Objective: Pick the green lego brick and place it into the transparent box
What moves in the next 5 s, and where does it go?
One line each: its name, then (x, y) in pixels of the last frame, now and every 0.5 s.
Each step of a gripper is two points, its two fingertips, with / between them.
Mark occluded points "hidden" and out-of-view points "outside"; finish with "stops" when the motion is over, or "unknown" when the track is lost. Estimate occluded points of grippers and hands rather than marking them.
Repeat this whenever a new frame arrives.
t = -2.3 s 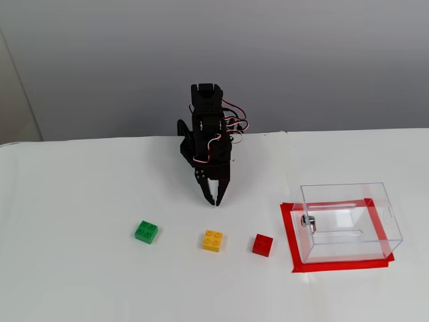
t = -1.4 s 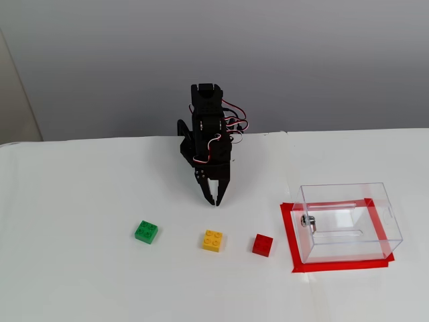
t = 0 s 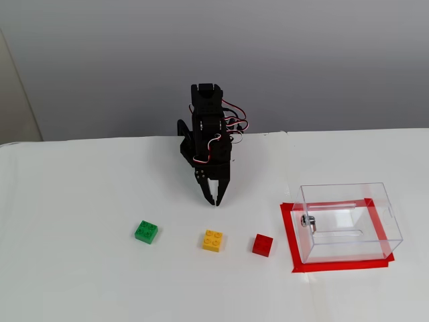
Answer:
black robot gripper: (214, 205)/(217, 205) (211, 207)/(214, 207) (194, 208)/(198, 210) (172, 210)/(176, 212) (162, 215)/(164, 217) (142, 218)/(160, 225) (132, 217)/(160, 231) (131, 224)/(160, 237) (136, 226)/(160, 238) (141, 228)/(161, 238) (144, 228)/(163, 236)

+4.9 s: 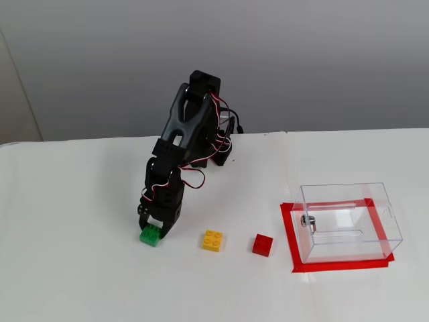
green lego brick: (151, 235) (159, 223) (173, 210) (210, 194) (263, 184) (302, 176) (330, 187) (350, 194) (346, 206) (338, 222) (336, 227)
black robot gripper: (142, 229)/(161, 238) (149, 221)/(171, 228) (161, 211)/(185, 216) (196, 199)/(221, 197) (251, 194)/(271, 179) (292, 187)/(305, 169) (320, 198)/(330, 179) (341, 205)/(350, 186) (342, 209)/(353, 189) (339, 213)/(353, 190) (344, 201)/(352, 189)

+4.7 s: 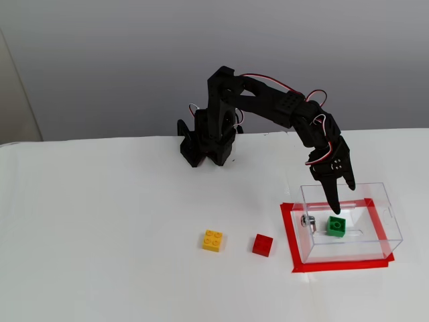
black robot gripper: (338, 214)/(353, 190) (348, 192)/(351, 188) (306, 188)/(310, 187) (274, 193)/(279, 192) (242, 197)/(247, 197) (216, 202)/(221, 202) (215, 211)/(219, 211) (213, 211)/(218, 212) (212, 205)/(217, 205) stops

